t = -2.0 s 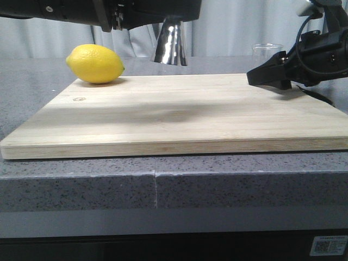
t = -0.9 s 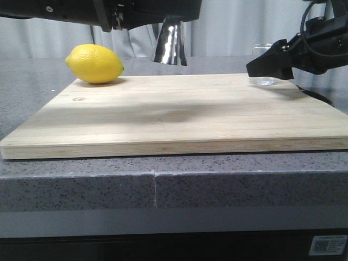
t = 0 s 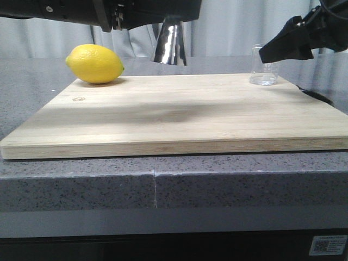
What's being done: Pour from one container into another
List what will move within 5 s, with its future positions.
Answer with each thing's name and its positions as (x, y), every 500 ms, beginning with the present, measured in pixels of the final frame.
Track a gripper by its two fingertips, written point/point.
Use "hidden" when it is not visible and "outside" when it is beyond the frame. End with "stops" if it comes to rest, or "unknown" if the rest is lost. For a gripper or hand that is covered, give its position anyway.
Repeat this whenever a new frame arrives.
steel double-cone jigger: (175, 10) (175, 10) (162, 9) (149, 9) (143, 8) (141, 8) (139, 8) (139, 8) (139, 12) (136, 22) (137, 34)
robot's left gripper: (197, 9)/(200, 7) (197, 9)/(200, 7) (192, 9)/(195, 7) (162, 9)/(164, 8) (159, 7)/(161, 7) (155, 5)/(157, 6) (155, 5)/(157, 6) (155, 6)/(157, 5) (155, 11)/(158, 11) (152, 21)/(154, 22) (152, 42)/(154, 43)
robot's right gripper: (269, 55)/(289, 47) (288, 13)/(311, 4) outside outside outside outside outside outside stops

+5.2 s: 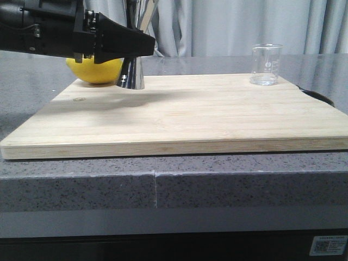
steel double-cone jigger: (137, 40) (137, 49) (138, 55) stops
robot's left gripper: (152, 45)/(154, 46) (153, 57)/(155, 58) (153, 61)/(155, 63) stops

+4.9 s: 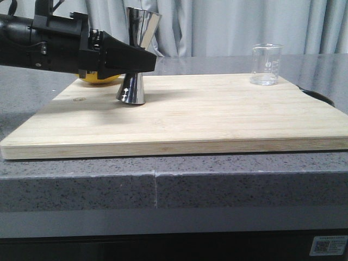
steel double-cone jigger: (138, 55) (138, 55) (136, 56) (128, 59) (128, 60) (125, 60) (120, 60) stops
robot's left gripper: (153, 61)/(155, 62) (153, 61)/(155, 63) (153, 62)/(155, 63) (153, 64)/(155, 66) (153, 67)/(155, 69) (140, 66)/(145, 68) (125, 79)/(130, 78) (122, 92)/(126, 89) (112, 68)/(114, 66) (52, 21)/(55, 16) outside

